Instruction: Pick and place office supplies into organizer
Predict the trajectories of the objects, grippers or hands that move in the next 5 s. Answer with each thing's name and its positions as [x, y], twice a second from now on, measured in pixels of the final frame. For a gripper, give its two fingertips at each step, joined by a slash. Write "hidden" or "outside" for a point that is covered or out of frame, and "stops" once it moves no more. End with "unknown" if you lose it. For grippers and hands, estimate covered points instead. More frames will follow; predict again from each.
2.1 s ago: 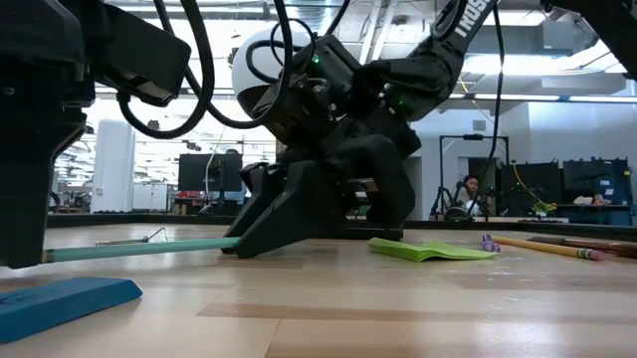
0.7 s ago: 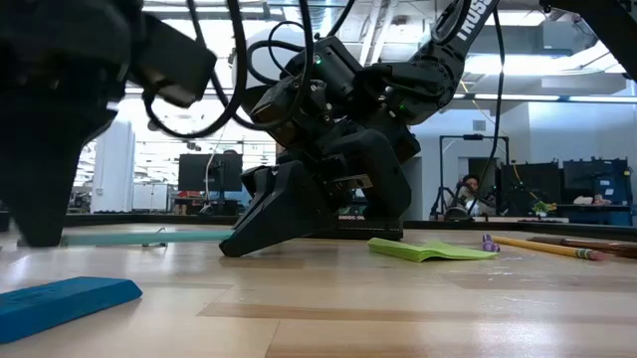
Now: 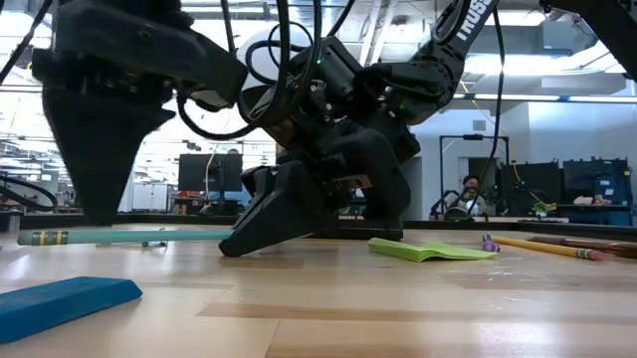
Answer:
teal pencil: [136, 237] [162, 220] [246, 144] [312, 119] [334, 134] [322, 152] [318, 160] [313, 168] [311, 170] [309, 171] [315, 178]
robot's left gripper: [89, 219]/[91, 224] [148, 94]/[156, 97] [197, 64]/[205, 67] [215, 36]/[223, 38] [218, 27]/[226, 28] [214, 1]/outside [220, 12]/[226, 12] [224, 21]/[231, 22] stops
robot's right gripper: [244, 276]/[243, 275] [242, 222]/[241, 222] [308, 144]/[307, 143] [364, 87]/[364, 87] [362, 125]/[361, 124] [346, 138]/[345, 137] [339, 148]/[338, 147] [334, 151]/[332, 149] [330, 149]/[323, 142] [329, 131]/[321, 121] [382, 98]/[378, 88]

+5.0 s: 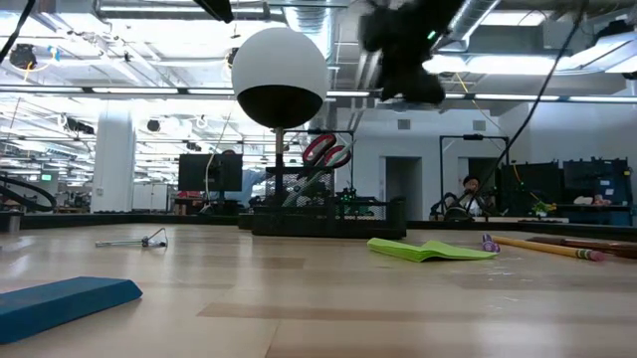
yellow pencil: [546, 248] [546, 248] [546, 248] [546, 248] [546, 248] [545, 248] [536, 248] [522, 247] [517, 247] stops
robot's right gripper: [382, 98]/[378, 88] [458, 121]/[453, 122] [496, 146]/[490, 148] [534, 176]/[521, 178] [571, 192]/[544, 187] [612, 241]/[587, 235] [580, 259]/[557, 253] [535, 252]/[516, 247] [510, 242]/[492, 236] [523, 244]/[504, 239] [507, 261]/[489, 256]

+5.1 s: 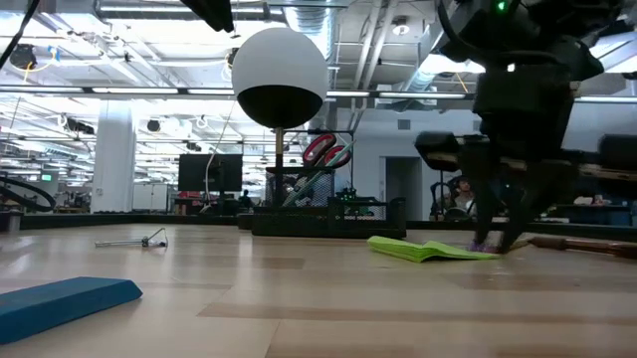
yellow pencil: [514, 246] [512, 246] [504, 246] [497, 246] [492, 246] [492, 246] [492, 246] [492, 246] [491, 245] [493, 245] [482, 208]
brown paintbrush: [591, 246] [591, 246] [598, 246] [604, 247] [609, 248] stops
purple pen: [483, 245] [503, 239] [487, 238] [471, 238] [457, 238] [445, 238] [441, 238] [441, 238] [440, 238] [437, 238] [443, 239]
robot's right gripper: [511, 266]/[493, 261] [512, 268]/[494, 264] [507, 269]/[505, 268] [471, 239]/[470, 238] [398, 114]/[397, 114] [472, 174]/[472, 174] [488, 229]/[480, 228] [492, 239]/[466, 233] [487, 269]/[463, 262] [485, 274]/[476, 272] [469, 248]/[467, 248]

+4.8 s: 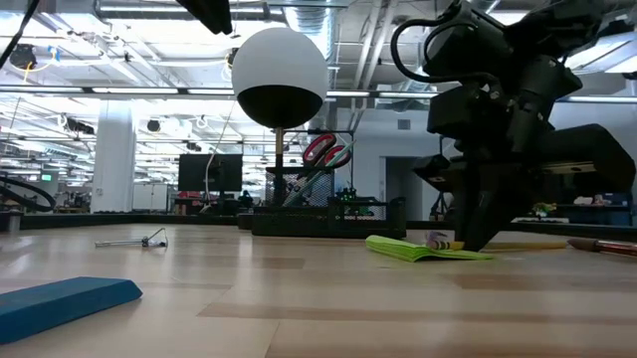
yellow pencil: [499, 246] [457, 153] [385, 15] [335, 66] [287, 97] [285, 119] [284, 141] [284, 157] [288, 165] [292, 172] [295, 177]
purple pen: [436, 238] [454, 241] [481, 245] stops
black mesh organizer: [326, 209] [326, 209] [326, 209] [326, 209] [326, 209] [326, 209] [325, 209] [326, 209] [331, 209] [336, 210] [339, 210]
red-handled scissors: [313, 175] [313, 175] [313, 175] [313, 175] [313, 175] [314, 176] [315, 177] [317, 178] [322, 177] [327, 176] [330, 176]
robot's left gripper: [220, 35]/[228, 35] [222, 32]/[231, 33] [228, 26]/[236, 27] outside outside outside outside stops
robot's right gripper: [479, 272]/[476, 272] [450, 166]/[447, 166] outside [332, 22]/[332, 22] [282, 60]/[282, 61] [273, 108]/[274, 109] [270, 129]/[270, 129] [271, 144]/[272, 144] [276, 150]/[282, 153] [273, 114]/[278, 118] [324, 62]/[324, 68]

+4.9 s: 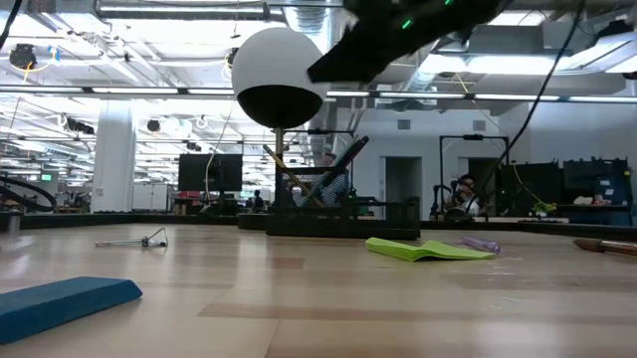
robot's left gripper: outside outside [166, 64]/[176, 60] [180, 59]/[190, 54] stops
robot's right gripper: [308, 75]/[309, 79] [399, 38]/[395, 46] [462, 114]/[458, 122] [529, 204]/[524, 211] [577, 200]/[581, 204] [587, 223]/[595, 226] [583, 229]/[597, 232] [583, 251]/[598, 252] [575, 250]/[581, 250] [514, 231]/[517, 233] [584, 225]/[587, 224]

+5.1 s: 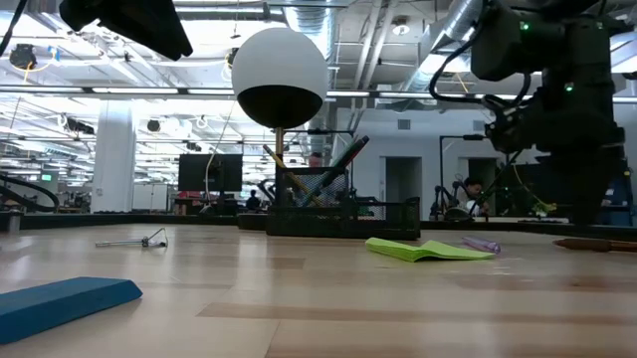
brown paintbrush: [607, 246] [607, 246] [607, 246] [607, 246] [605, 246] [578, 231] [431, 120] [341, 101] [318, 125] [307, 152] [296, 180]
robot's left gripper: [180, 59]/[189, 55] [182, 58]/[191, 54] [182, 58]/[191, 54] [182, 58]/[191, 54] [184, 57]/[193, 52] [184, 57]/[193, 53] [189, 52]/[198, 47] stops
robot's right gripper: [582, 225]/[584, 225] [593, 238]/[596, 237] [583, 238]/[585, 237] [596, 258]/[597, 256] [569, 251]/[569, 249] [523, 228]/[524, 227] [392, 76]/[392, 77] [332, 49]/[333, 49] [299, 108]/[300, 109] [292, 117]/[296, 120] [296, 72]/[300, 77]

